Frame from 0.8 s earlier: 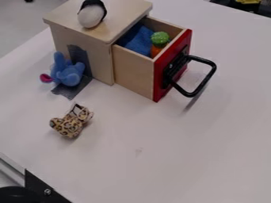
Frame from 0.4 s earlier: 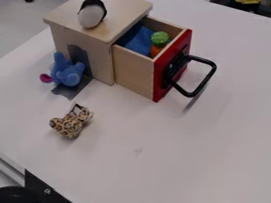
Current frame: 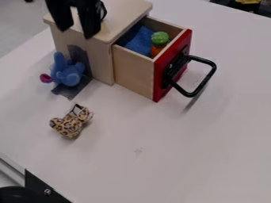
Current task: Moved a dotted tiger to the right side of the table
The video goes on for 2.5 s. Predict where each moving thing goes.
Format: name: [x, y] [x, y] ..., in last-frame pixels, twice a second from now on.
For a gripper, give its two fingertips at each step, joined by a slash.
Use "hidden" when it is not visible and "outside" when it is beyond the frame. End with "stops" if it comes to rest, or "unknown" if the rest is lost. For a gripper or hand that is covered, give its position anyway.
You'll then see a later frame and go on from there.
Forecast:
spotted plush tiger: [72, 122] [72, 120] [71, 119] [71, 105] [108, 77] [145, 102]
black robot gripper: [64, 29]/[91, 36] [66, 58]/[89, 65] [67, 88]/[88, 94] [69, 99]/[88, 104] [106, 69]/[126, 75] [143, 94]/[162, 102]

